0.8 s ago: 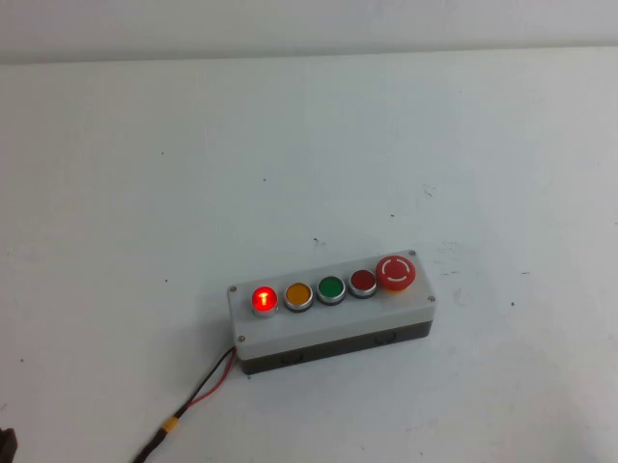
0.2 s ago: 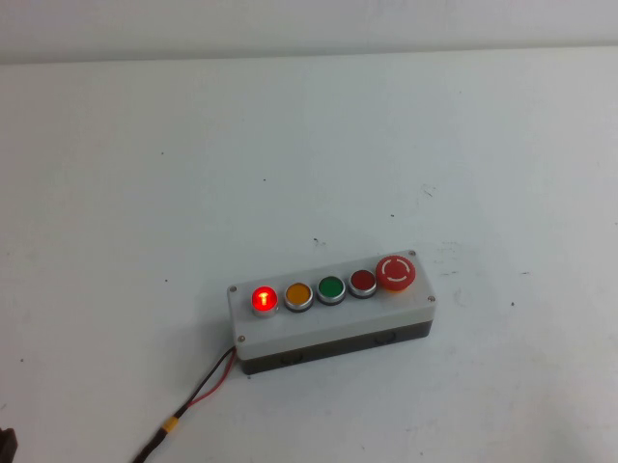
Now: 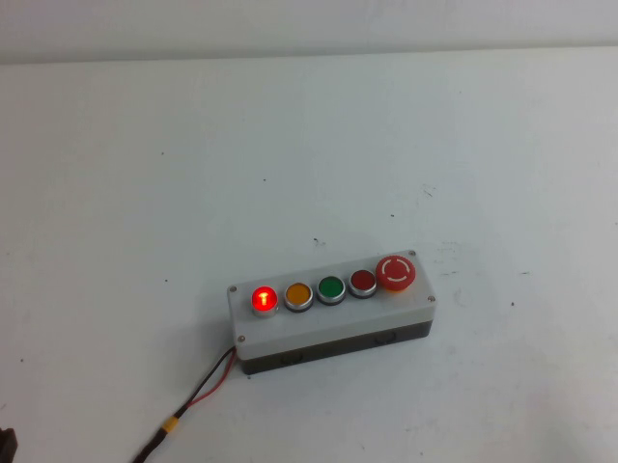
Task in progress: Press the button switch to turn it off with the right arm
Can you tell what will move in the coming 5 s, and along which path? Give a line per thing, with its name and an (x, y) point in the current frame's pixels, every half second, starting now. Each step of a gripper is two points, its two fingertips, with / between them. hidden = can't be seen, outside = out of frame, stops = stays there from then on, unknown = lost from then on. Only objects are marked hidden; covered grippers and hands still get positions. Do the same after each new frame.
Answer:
right gripper: outside outside outside outside (454, 269)/(453, 265) (308, 261)/(303, 259) (275, 293)/(269, 291) (269, 296)/(264, 294) stops

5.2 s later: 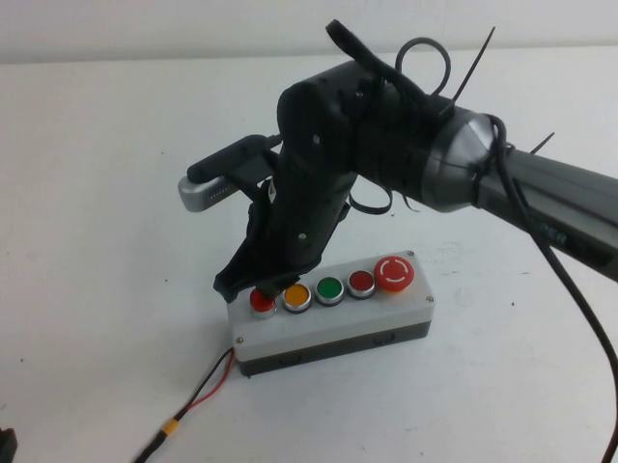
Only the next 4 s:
right gripper: (270, 297)/(265, 295) (358, 194)/(353, 191) (597, 412)/(599, 406) outside outside outside outside outside outside

